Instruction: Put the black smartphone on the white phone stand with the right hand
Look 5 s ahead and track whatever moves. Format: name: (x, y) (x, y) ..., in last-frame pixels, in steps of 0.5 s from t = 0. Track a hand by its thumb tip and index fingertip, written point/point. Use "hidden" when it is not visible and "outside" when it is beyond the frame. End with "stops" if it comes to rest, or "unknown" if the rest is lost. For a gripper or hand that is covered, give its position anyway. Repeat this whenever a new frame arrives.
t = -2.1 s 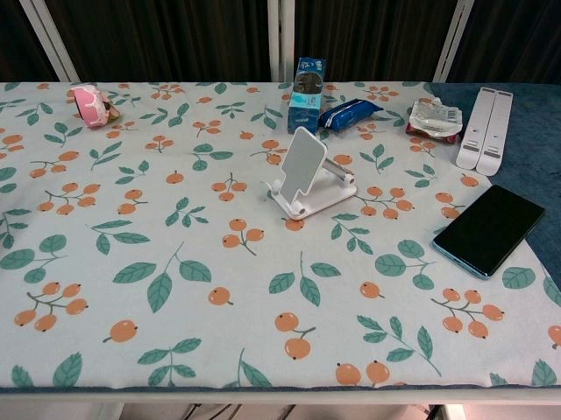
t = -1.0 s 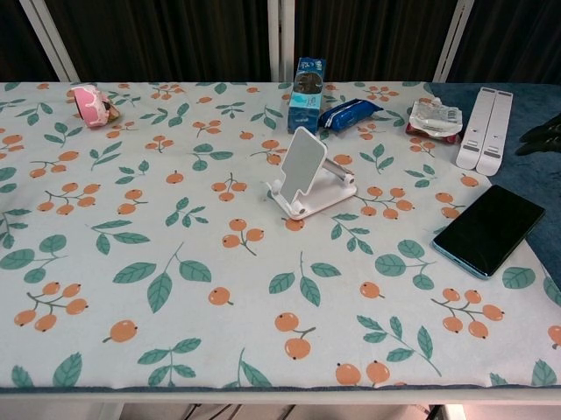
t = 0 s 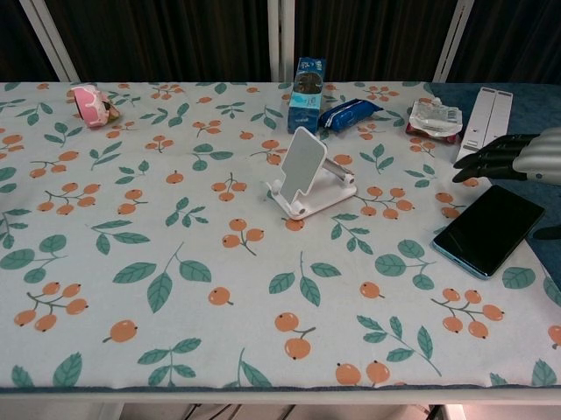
black smartphone: (488, 231) (488, 231) (487, 229) (480, 214) (481, 166) (457, 98) (388, 54) (334, 76) (312, 95) (305, 103) (312, 112)
five-fingered robot hand: (534, 234)/(452, 180) (527, 237)/(469, 201) (524, 234)/(468, 200) (519, 220)/(465, 179) (521, 172)/(466, 125) (503, 94)/(440, 50) (439, 33)/(372, 13) (380, 53)/(316, 35) (351, 75)/(292, 54) (342, 82)/(284, 63) (347, 91)/(291, 71)

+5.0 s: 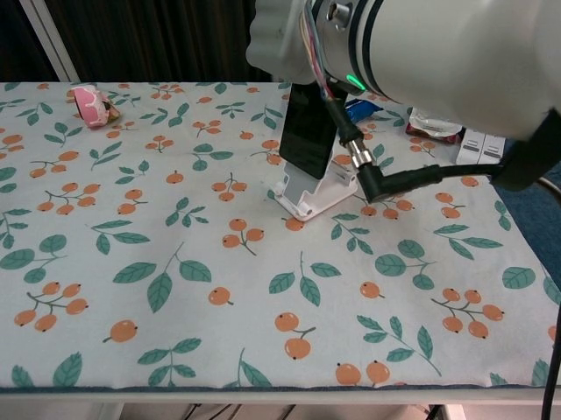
black smartphone: (313, 113) (311, 117) (311, 128) (311, 140) (310, 146) (310, 143) (309, 143) (315, 142) (323, 139) stops
five-fingered robot hand: (347, 92)/(292, 72) (345, 99)/(290, 77) (344, 110)/(291, 88) (344, 122)/(292, 99) (343, 128)/(292, 104) (343, 127)/(292, 103) (342, 126)/(290, 102) (352, 124)/(290, 104) (364, 118)/(270, 103) (370, 94)/(248, 69) outside

